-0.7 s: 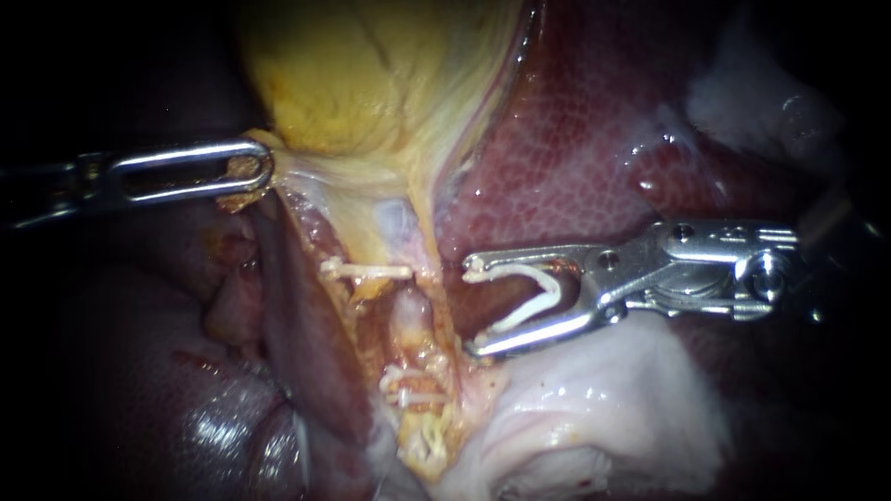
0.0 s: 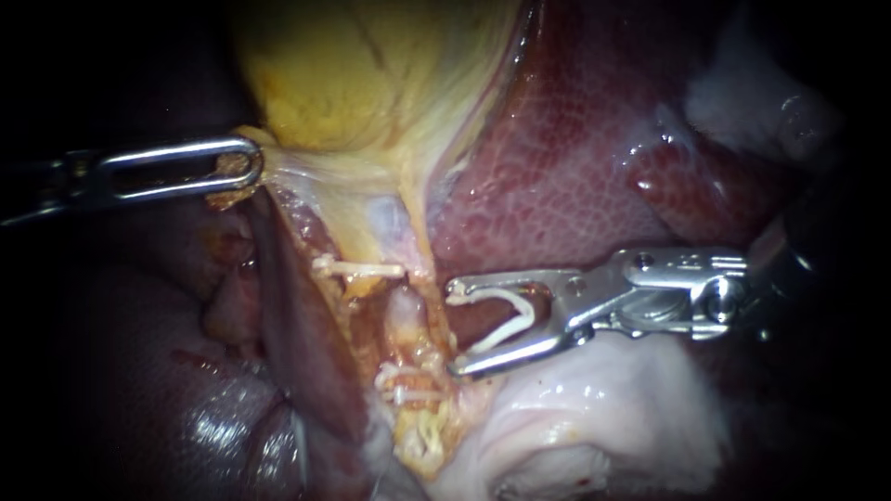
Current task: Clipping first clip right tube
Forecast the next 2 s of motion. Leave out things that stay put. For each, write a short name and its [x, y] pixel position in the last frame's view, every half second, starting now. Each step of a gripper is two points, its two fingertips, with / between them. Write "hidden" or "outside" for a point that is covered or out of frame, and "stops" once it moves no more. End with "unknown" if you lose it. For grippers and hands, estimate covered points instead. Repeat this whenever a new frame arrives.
white surgical clip: [493, 321] [483, 326] [462, 335] [448, 377] [451, 391]
right gripper: [448, 289]/[452, 369] [443, 296]/[447, 366] [429, 305]/[423, 374] [425, 345]/[411, 419] [420, 363]/[416, 433]

